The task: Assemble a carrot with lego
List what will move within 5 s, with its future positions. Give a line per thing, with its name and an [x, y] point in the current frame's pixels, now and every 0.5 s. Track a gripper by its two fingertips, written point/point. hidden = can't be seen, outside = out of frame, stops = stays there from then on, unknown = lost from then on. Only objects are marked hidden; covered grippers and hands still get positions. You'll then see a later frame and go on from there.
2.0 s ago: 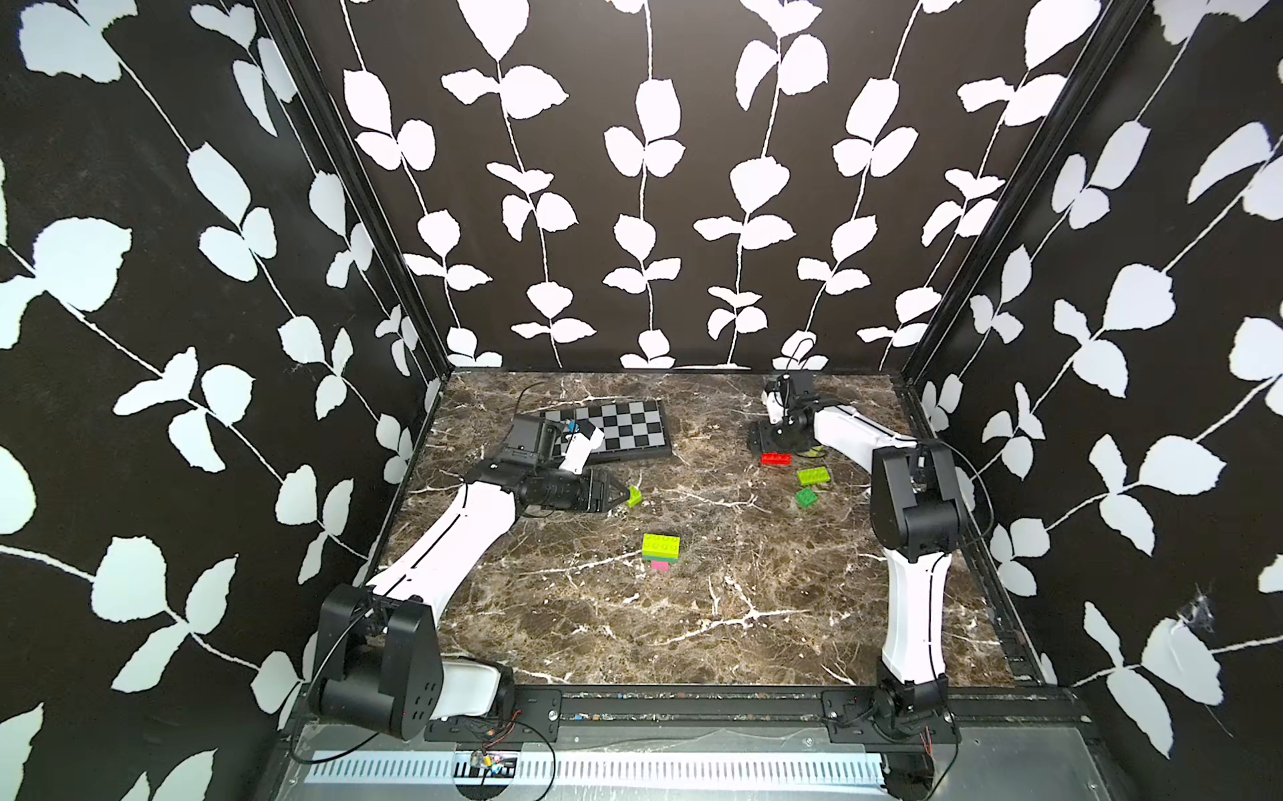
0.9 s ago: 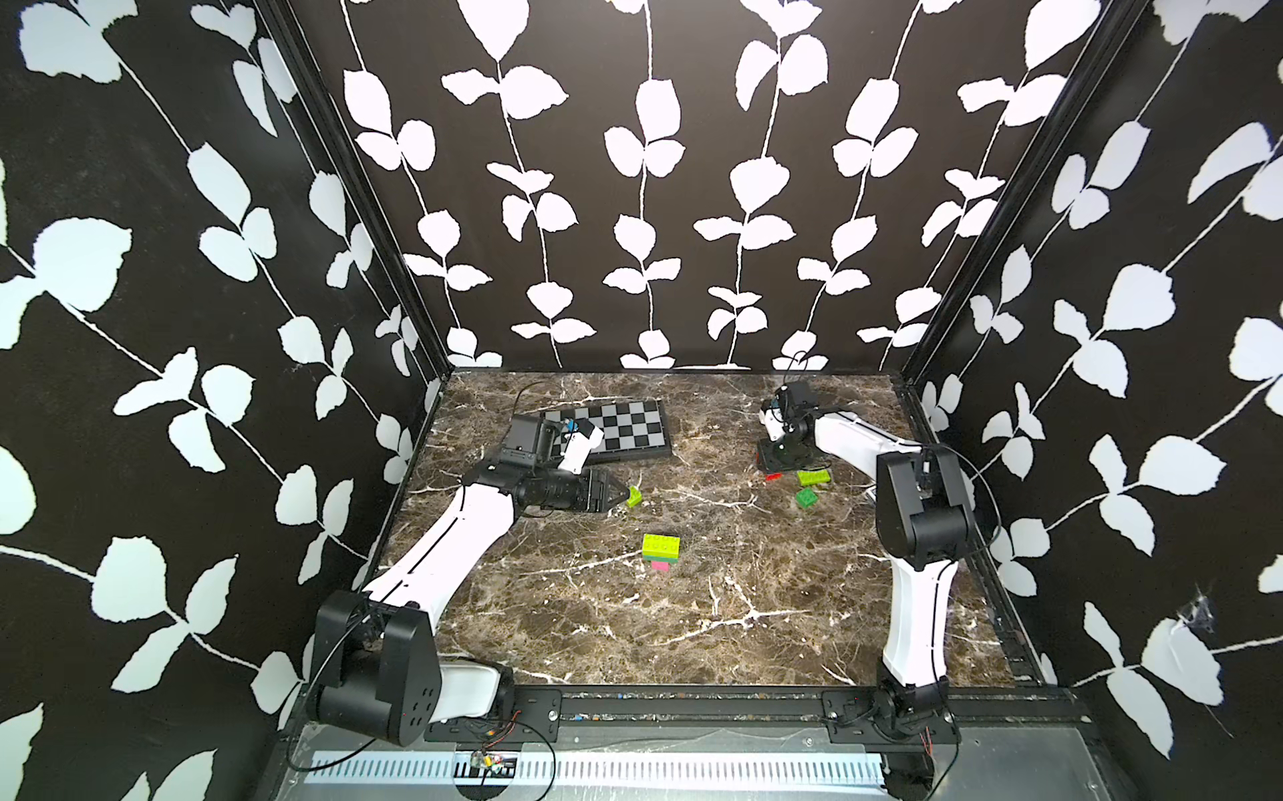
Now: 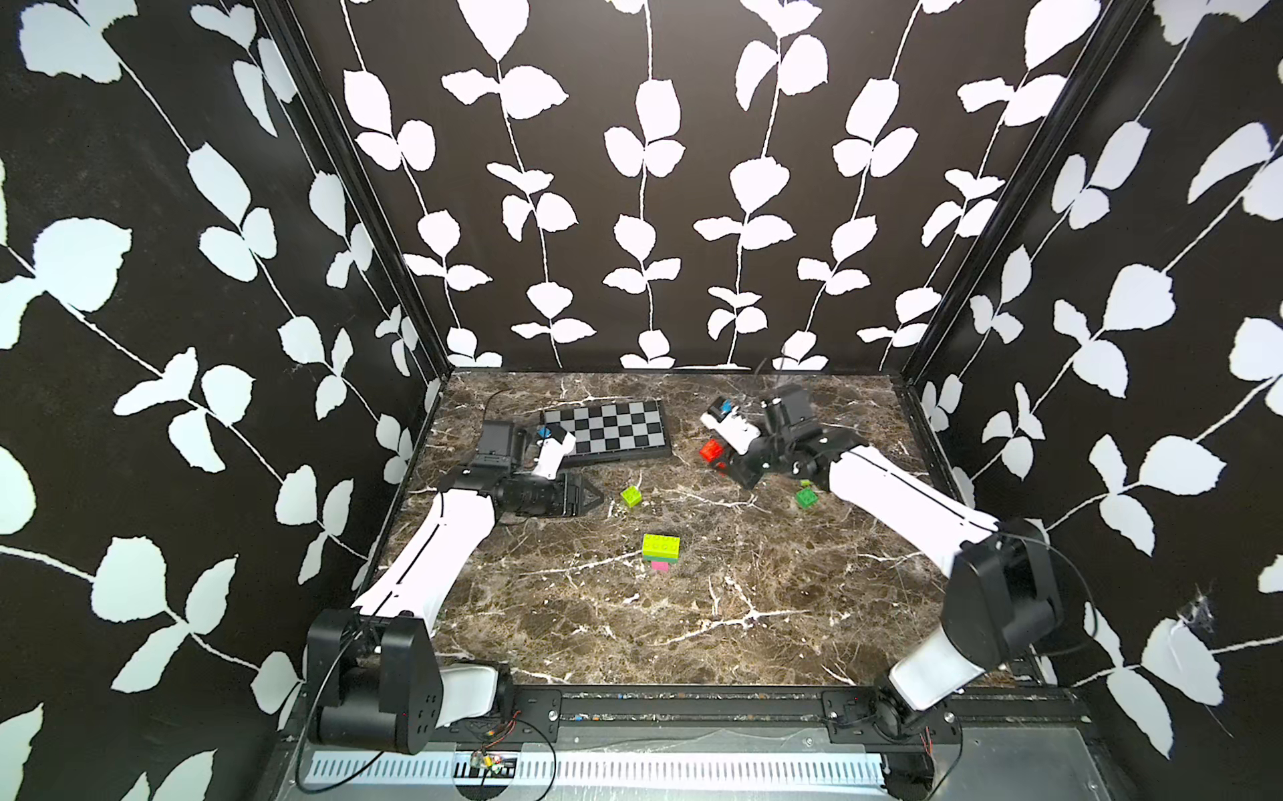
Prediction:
long red lego brick: [714, 453] [662, 529] [660, 535] stops
robot's left gripper: [581, 501]/[603, 499] [587, 520]/[605, 515] [593, 526]/[610, 519] [591, 526]/[609, 520] [591, 526]/[609, 520] [591, 526]/[609, 520] [590, 527]/[608, 521] [584, 531]/[604, 525] [584, 528]/[604, 522] [597, 505]/[623, 509] [615, 495]/[637, 511]
robot's right gripper: [713, 463]/[721, 454] [666, 539]/[668, 526] [661, 546]/[663, 533] [660, 550]/[662, 537] [659, 551]/[661, 538] [657, 550]/[659, 537] [656, 551]/[658, 538] [658, 553]/[661, 540] [654, 554]/[659, 531] [669, 517]/[681, 483] [677, 512]/[692, 485]

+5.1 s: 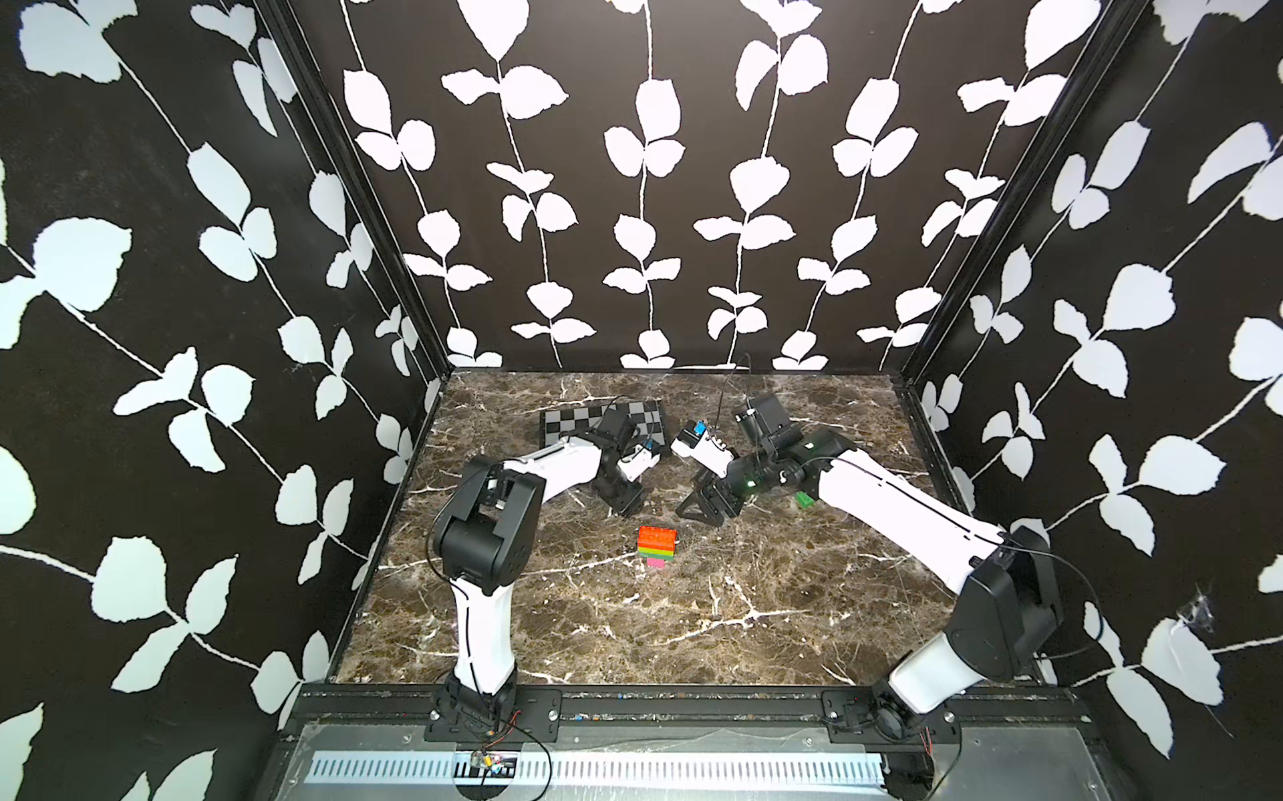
robot's left gripper: [619, 495]/[639, 510] [626, 493]/[635, 501] [618, 472]/[627, 481] [648, 526]/[647, 541] [662, 531]/[658, 545] [661, 529]/[657, 543] [660, 528]/[658, 542] [657, 531]/[655, 545] [660, 529]/[659, 543] [663, 526]/[662, 546] [690, 495]/[692, 521]
robot's right gripper: [677, 512]/[692, 486] [680, 518]/[695, 494] [724, 480]/[750, 470] [742, 482]/[770, 475] [748, 483]/[775, 477] [747, 483]/[774, 477] [746, 484]/[772, 478] [747, 484]/[772, 478] [751, 480]/[781, 476] [758, 472]/[791, 471] [799, 463]/[834, 476]

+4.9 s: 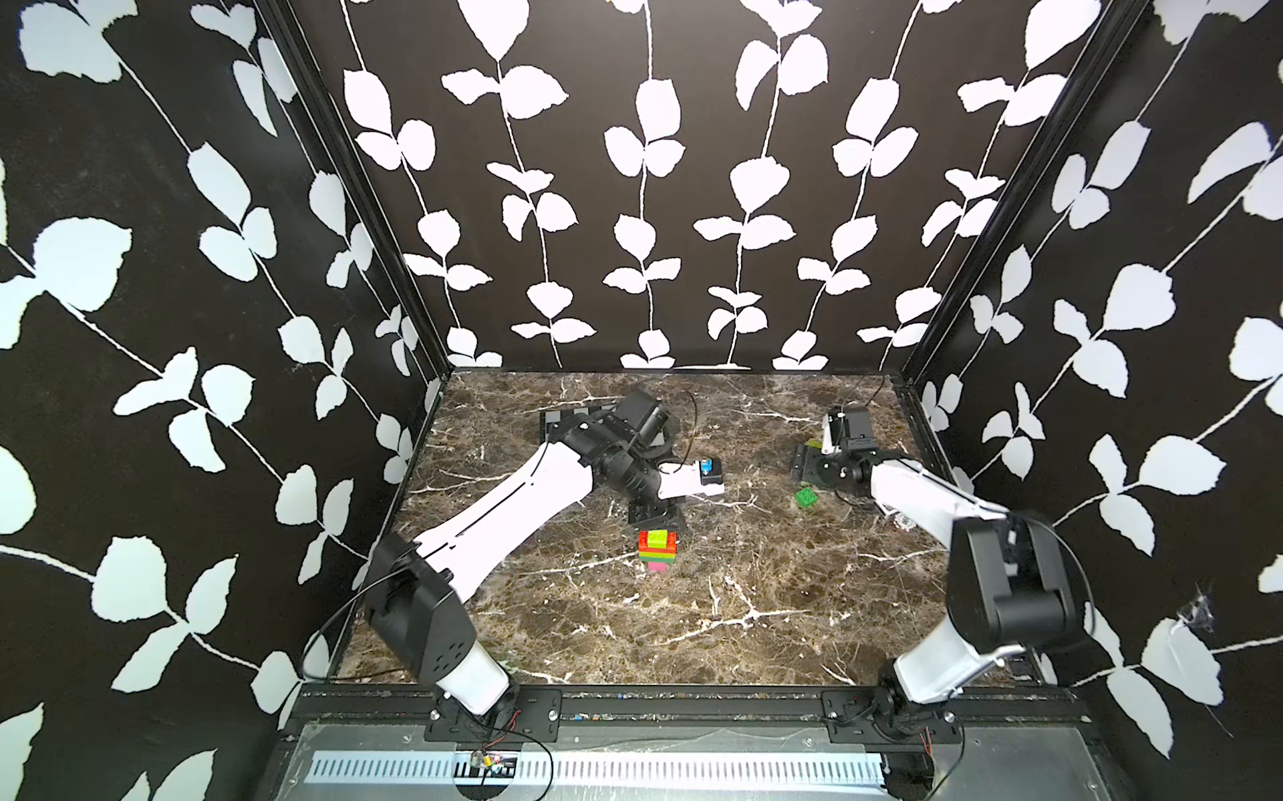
long lime lego brick: hidden [806, 475] [795, 479] [794, 482] [792, 483] [770, 462] [686, 493] [658, 527] stops
robot's left gripper: [684, 503]/[685, 528] [693, 492]/[697, 518] [688, 497]/[692, 523] [685, 496]/[690, 522] [682, 496]/[688, 521] [626, 472]/[641, 485] [558, 485]/[578, 484] stops
robot's right gripper: [792, 463]/[827, 473] [796, 461]/[825, 477] [766, 457]/[791, 466] [772, 473]/[793, 476] [776, 475]/[791, 476] [766, 468]/[777, 466] [683, 503]/[688, 491] [655, 537]/[657, 524] stops

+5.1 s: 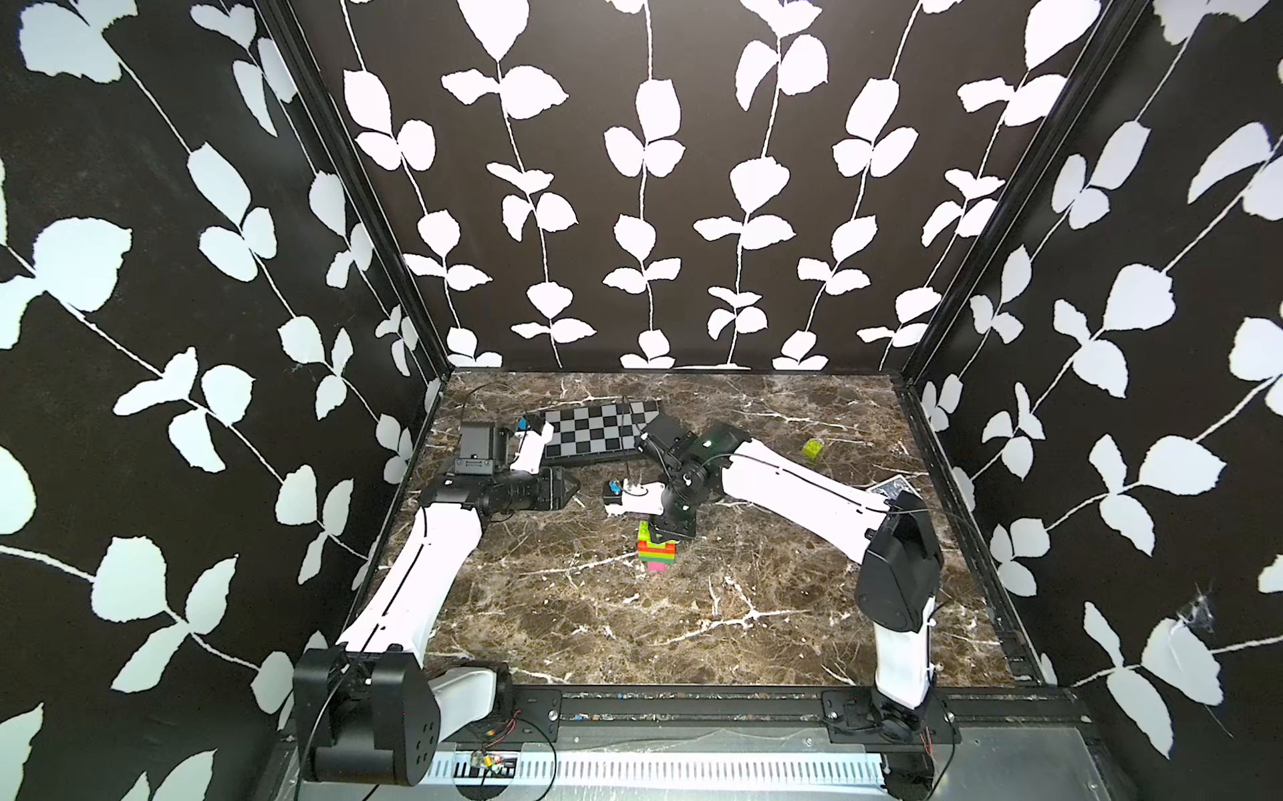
robot's left gripper: [558, 485]/[578, 485] [559, 485]/[579, 485] [559, 486]/[579, 486] [559, 488]/[579, 488] [562, 490]/[582, 490] [568, 489]/[587, 490] [610, 452]/[628, 455] stops
robot's right gripper: [653, 541]/[654, 528] [653, 541]/[655, 528] [654, 545]/[656, 532] [656, 547]/[658, 534] [652, 543]/[655, 525] [657, 541]/[667, 504] [777, 466]/[815, 466] [782, 480]/[814, 487] [778, 490]/[798, 493] [780, 501]/[800, 503] [784, 504]/[796, 504]

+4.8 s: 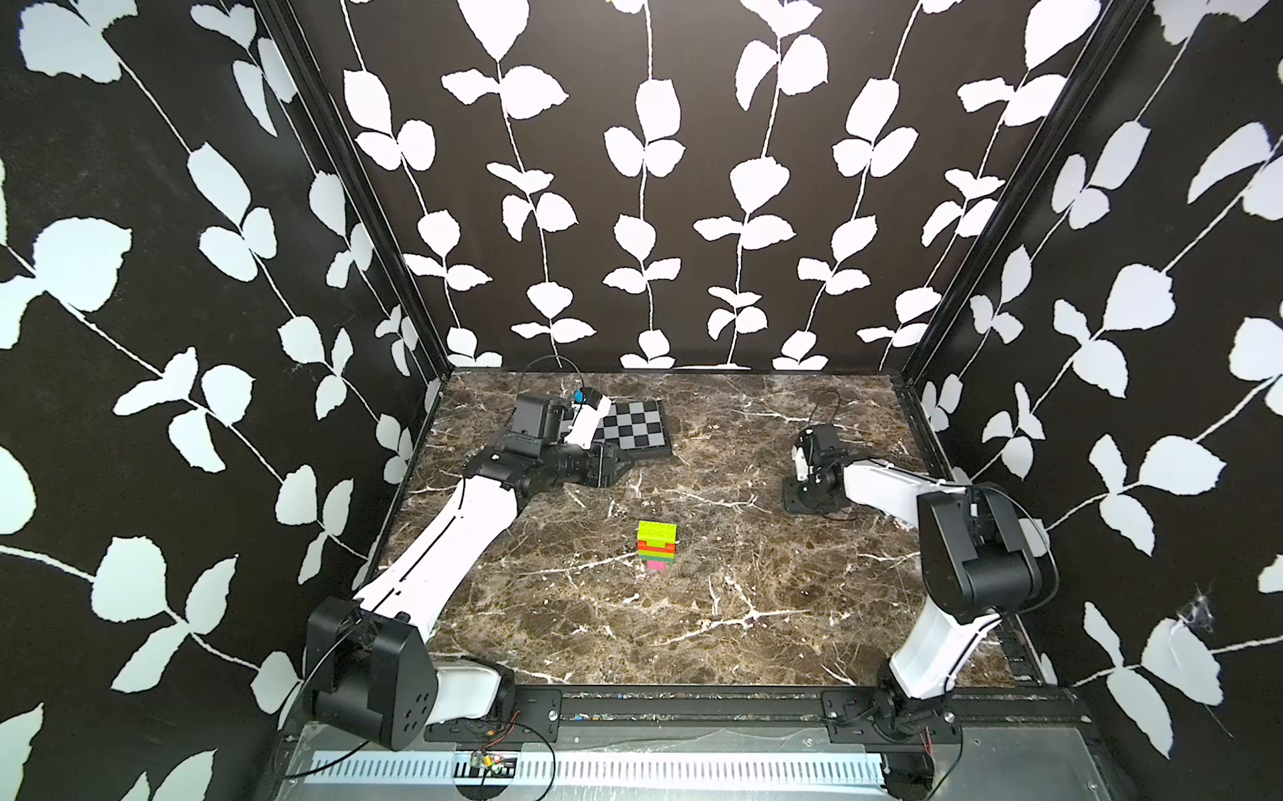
small green lego brick: hidden [718, 503] [714, 512] hidden hidden hidden [704, 515] [686, 521] [677, 526] stops
robot's left gripper: [615, 459]/[633, 462] [613, 496]/[632, 498] [620, 526]/[639, 524] [610, 522]/[631, 521] [610, 522]/[631, 521] [611, 522]/[631, 521] [621, 525]/[639, 522] [628, 534]/[645, 528] stops
robot's right gripper: [784, 503]/[797, 504] [747, 487]/[758, 482] [702, 522]/[709, 511] [707, 523]/[716, 515] [707, 527]/[720, 518] [708, 525]/[718, 519] [702, 519]/[710, 508] [676, 531]/[679, 518] [671, 538]/[673, 524] stops

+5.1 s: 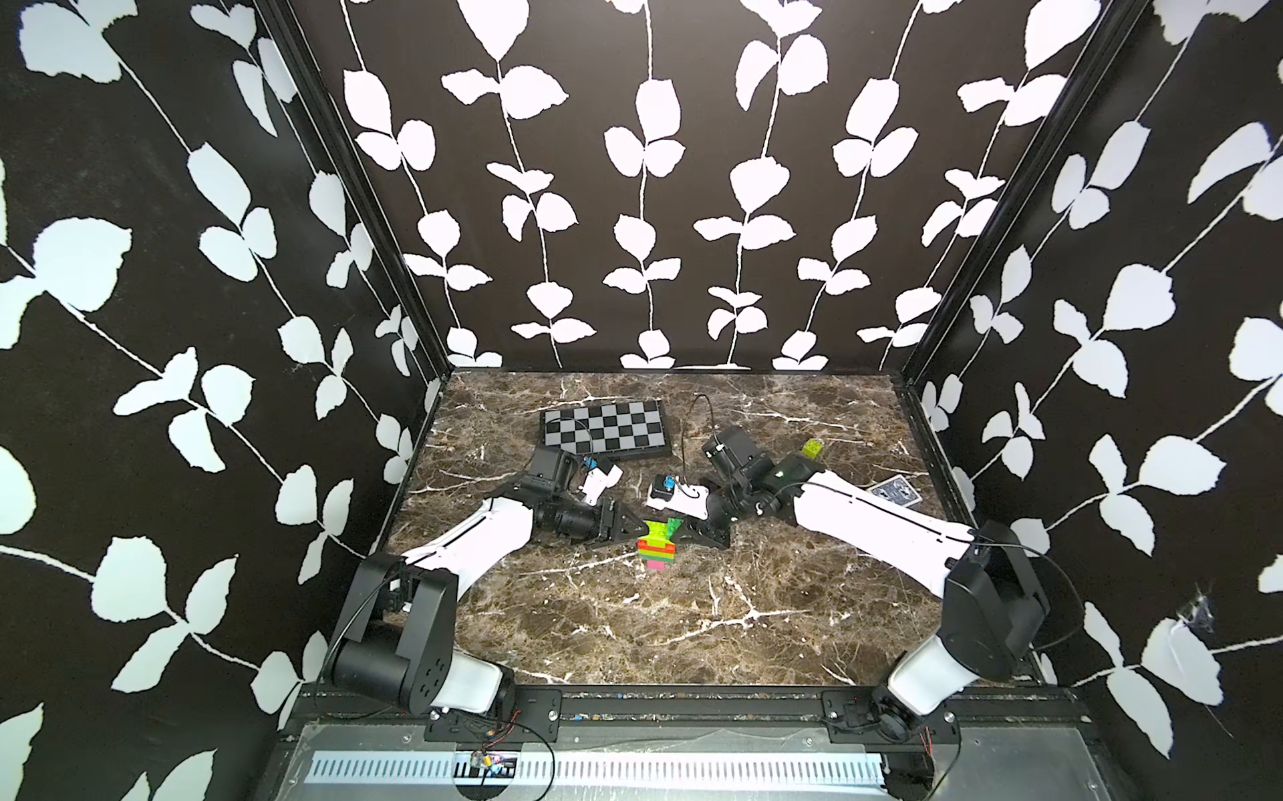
small lime lego brick: [812, 449] [812, 449] [812, 449] hidden hidden hidden hidden hidden [710, 607] [699, 611] hidden
robot's left gripper: [630, 537]/[647, 532] [630, 537]/[647, 532] [630, 536]/[647, 531] [628, 529]/[648, 524] [611, 476]/[636, 479] [613, 472]/[637, 473] [613, 471]/[638, 473] [601, 469]/[628, 473] [570, 463]/[598, 465] [583, 468]/[607, 479] [667, 600]/[662, 633]
robot's right gripper: [671, 540]/[673, 526] [671, 540]/[672, 526] [671, 538]/[673, 525] [673, 536]/[681, 501] [785, 442]/[821, 448] [805, 442]/[835, 453] [804, 443]/[819, 449] [791, 482]/[804, 485] [711, 602]/[720, 592] [684, 617]/[699, 587] [738, 528]/[760, 516]

